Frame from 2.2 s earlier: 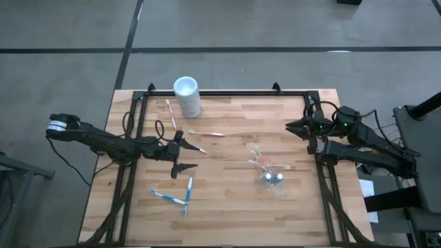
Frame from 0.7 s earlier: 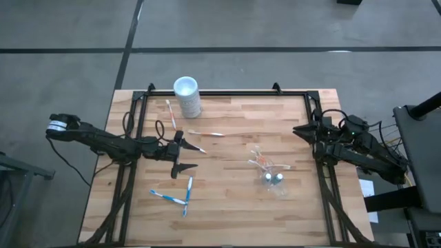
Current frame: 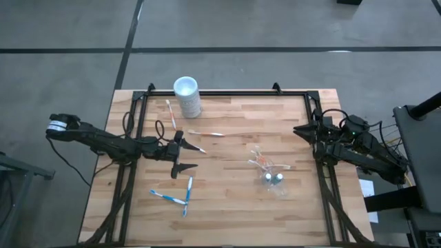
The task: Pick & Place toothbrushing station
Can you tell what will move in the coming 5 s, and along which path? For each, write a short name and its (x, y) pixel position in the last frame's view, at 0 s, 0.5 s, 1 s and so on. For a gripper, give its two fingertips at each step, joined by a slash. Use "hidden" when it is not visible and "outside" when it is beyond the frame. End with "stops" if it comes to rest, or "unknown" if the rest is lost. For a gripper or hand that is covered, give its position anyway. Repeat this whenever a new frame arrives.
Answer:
robot's left gripper: (200, 150)/(198, 165) (200, 150)/(198, 165) (200, 155)/(197, 169) (203, 134)/(206, 149) (191, 116)/(201, 123) (169, 122)/(181, 119) (156, 119)/(168, 115) (158, 110)/(169, 103) (157, 109)/(168, 102) (164, 108)/(173, 100) (162, 104)/(171, 98)

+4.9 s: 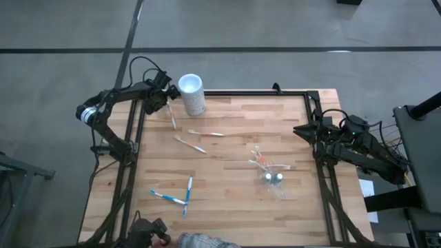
orange and white toothbrush: (172, 115) (172, 115) (172, 115) (173, 116) (173, 116) (173, 116) (172, 117) (172, 117) (170, 108) (167, 86) (179, 78)
robot's left gripper: (162, 105)/(172, 98) (165, 104)/(173, 99) (167, 106)/(174, 102) (172, 119)/(179, 114) (173, 125)/(181, 121) (171, 129)/(177, 125) (173, 128)/(176, 126) (176, 127)/(177, 127) (176, 122)/(177, 122) (170, 103)/(171, 103) (183, 85)/(184, 85)

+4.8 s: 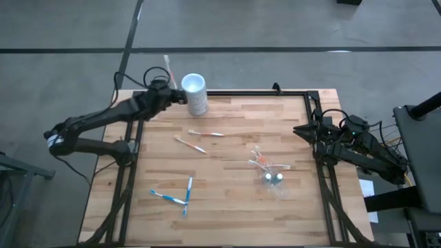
orange and white toothbrush: (171, 73) (192, 85) (210, 95) (218, 103) (225, 111) (229, 116) stops
robot's left gripper: (176, 90)/(177, 90) (195, 89)/(196, 90) (211, 114)/(211, 115) (226, 127)/(226, 128) stops
robot's right gripper: (293, 132)/(293, 129) (293, 132)/(293, 129) (293, 132)/(293, 129) (293, 132)/(293, 129) (293, 131)/(293, 129) (293, 128)/(293, 126) (287, 126)/(287, 121) (278, 124)/(279, 116) (261, 116)/(261, 108) (243, 108)/(243, 99) (228, 109)/(227, 100)

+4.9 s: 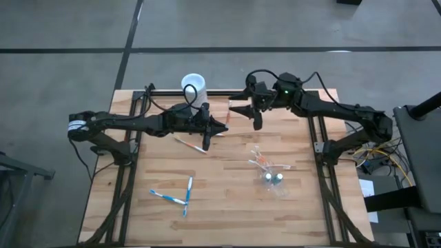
orange and white toothbrush: (229, 116) (228, 116) (229, 116) (229, 117) (228, 118) (228, 118) (228, 118) (228, 118) (231, 117) (238, 114) (255, 123)
robot's left gripper: (227, 127)/(227, 129) (227, 127)/(227, 129) (227, 128)/(227, 129) (227, 128)/(227, 130) (226, 130)/(226, 131) (226, 130)/(226, 131) (225, 128)/(226, 130) (225, 125)/(226, 130) (223, 118)/(225, 125) (206, 101)/(209, 108) (205, 102)/(209, 109)
robot's right gripper: (231, 108)/(230, 99) (229, 109)/(228, 100) (230, 109)/(229, 102) (231, 108)/(230, 102) (230, 110)/(230, 107) (230, 109)/(230, 108) (230, 109)/(230, 108) (230, 109)/(230, 108) (231, 107)/(231, 106) (236, 103)/(236, 102) (257, 108)/(257, 108)

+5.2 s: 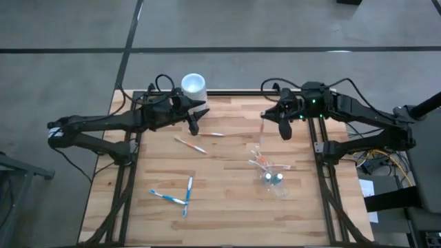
orange and white toothbrush: (262, 127) (262, 142) (266, 152) (266, 159) stops
robot's left gripper: (205, 102)/(209, 109) (205, 102)/(208, 109) (204, 100)/(208, 107) (204, 100)/(208, 107) (204, 100)/(208, 107) (204, 100)/(208, 107) (204, 100)/(208, 107) (204, 100)/(208, 107) (196, 112)/(200, 117) (169, 123)/(176, 122) (168, 136)/(174, 133)
robot's right gripper: (261, 116)/(261, 115) (265, 129)/(265, 129) (267, 140)/(267, 139) (267, 146)/(267, 146) (268, 152)/(268, 151) (268, 152)/(268, 150) (268, 155)/(267, 152) (266, 150)/(265, 147) (264, 135)/(264, 131) stops

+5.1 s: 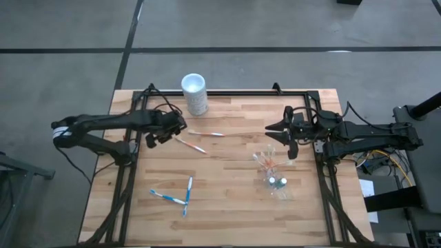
orange and white toothbrush: (190, 145) (190, 145) (190, 145) (190, 145) (191, 145) (191, 145) (187, 146) (183, 147) stops
robot's left gripper: (171, 136)/(177, 133) (173, 141)/(178, 137) (172, 137)/(177, 133) (178, 140)/(184, 136) (183, 140)/(189, 136) (185, 142)/(190, 139) (182, 143)/(184, 143) (181, 143)/(182, 143) (186, 144)/(189, 144) (180, 157)/(184, 158) (180, 158)/(184, 158)

